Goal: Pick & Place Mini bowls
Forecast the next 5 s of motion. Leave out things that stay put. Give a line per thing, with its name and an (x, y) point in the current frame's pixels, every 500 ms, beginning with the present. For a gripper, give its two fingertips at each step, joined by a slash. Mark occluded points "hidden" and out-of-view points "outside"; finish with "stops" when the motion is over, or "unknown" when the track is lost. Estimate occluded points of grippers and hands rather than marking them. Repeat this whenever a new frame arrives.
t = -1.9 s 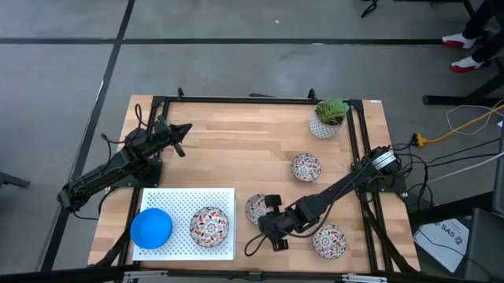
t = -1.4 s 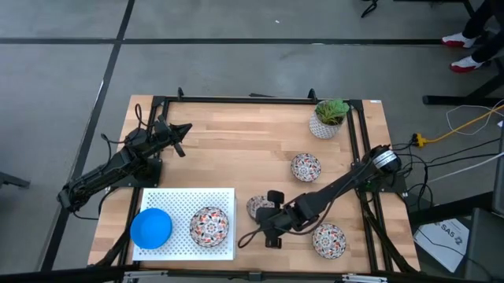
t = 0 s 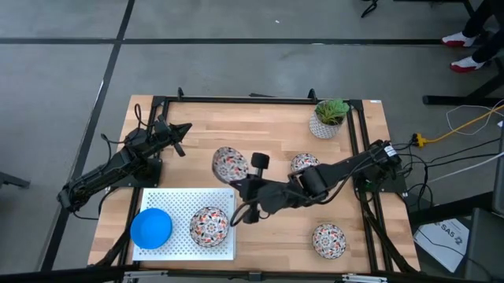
patterned mini bowl: (230, 165) (225, 180) (219, 195) (214, 211) (217, 214) (220, 217) (217, 218) (214, 219) (212, 222) (209, 225) (208, 226)
robot's right gripper: (231, 182)/(231, 182) (224, 187)/(224, 186) (220, 208)/(220, 207) (224, 225)/(224, 225) (228, 233)/(228, 233) (231, 232)/(231, 232) (228, 232)/(228, 232) (225, 235)/(224, 235) (223, 238)/(222, 235) (223, 239)/(220, 234) (235, 234)/(233, 228)

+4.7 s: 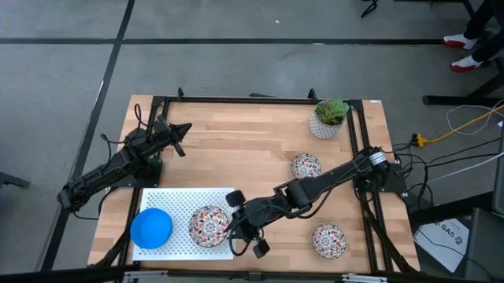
robot's right gripper: (226, 238)/(223, 232) (240, 232)/(237, 226) (262, 231)/(260, 225) (276, 220)/(276, 218) (295, 227)/(296, 227) (311, 237)/(312, 236) (317, 253)/(323, 249) (307, 252)/(315, 246) (309, 251)/(316, 246) (316, 249)/(317, 249) (304, 247)/(305, 246)

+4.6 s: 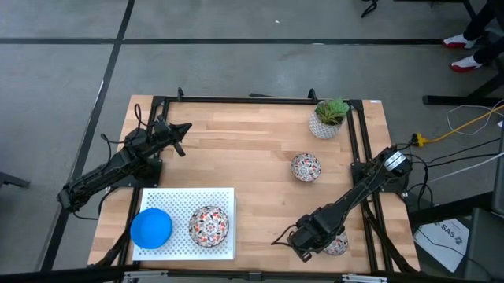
patterned mini bowl: (332, 239) hidden hidden (273, 182) (266, 168) (251, 150) (234, 149) (226, 170) (226, 193) (219, 208) (215, 218)
robot's right gripper: (316, 250)/(317, 249) (299, 245)/(299, 244) (270, 228)/(271, 227) (267, 204)/(267, 204) (259, 183)/(260, 182) (248, 164)/(248, 163) (236, 162)/(236, 161) (234, 183)/(234, 182) (238, 203)/(237, 203) (232, 212)/(231, 212) (228, 218)/(227, 218)

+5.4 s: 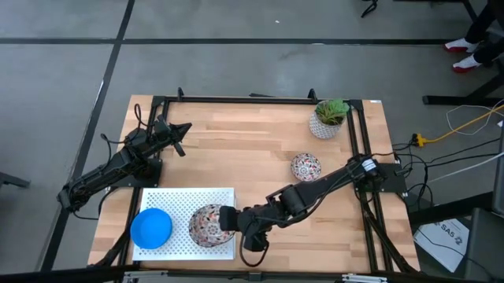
robot's right gripper: (228, 223)/(226, 223) (224, 222)/(222, 221) (223, 224)/(221, 223) (224, 221)/(218, 219) (224, 222)/(218, 219) (227, 223)/(221, 219) (238, 215)/(232, 209) (263, 205)/(259, 197) (271, 202)/(268, 194) (280, 187)/(279, 178) (292, 178)/(295, 171)

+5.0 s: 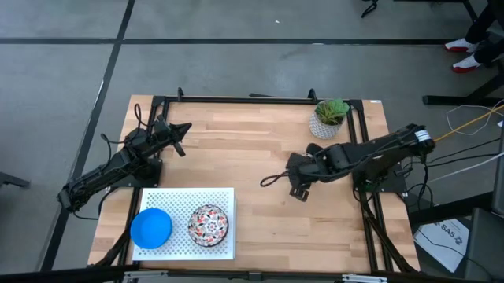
patterned mini bowl: (306, 167) (306, 167) (306, 167) hidden hidden hidden (280, 155) (265, 137) (241, 132) (226, 134) (222, 146)
robot's right gripper: (292, 178)/(295, 171) (294, 173)/(299, 168) (290, 174)/(295, 169) (291, 177)/(295, 172) (292, 178)/(293, 176) (285, 176)/(285, 176) (272, 164)/(272, 164) (258, 145)/(258, 144) (237, 145)/(237, 144) (225, 149)/(225, 148) (224, 165)/(224, 163)

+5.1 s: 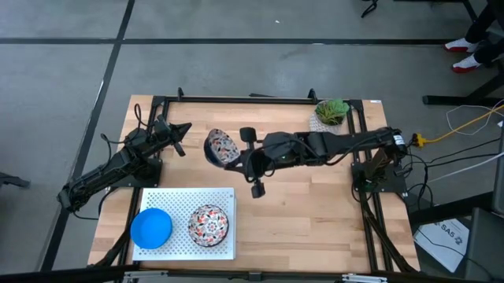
patterned mini bowl: (222, 149) (215, 156) (207, 164) (208, 194) (213, 214) (212, 225) (209, 222) stops
robot's right gripper: (224, 166)/(224, 165) (222, 176)/(222, 175) (212, 183)/(212, 182) (216, 209)/(215, 208) (228, 228)/(227, 227) (224, 238)/(224, 237) (221, 235)/(218, 232) (220, 238)/(215, 230) (244, 230)/(240, 219) (274, 230)/(270, 224) (302, 196)/(301, 192)

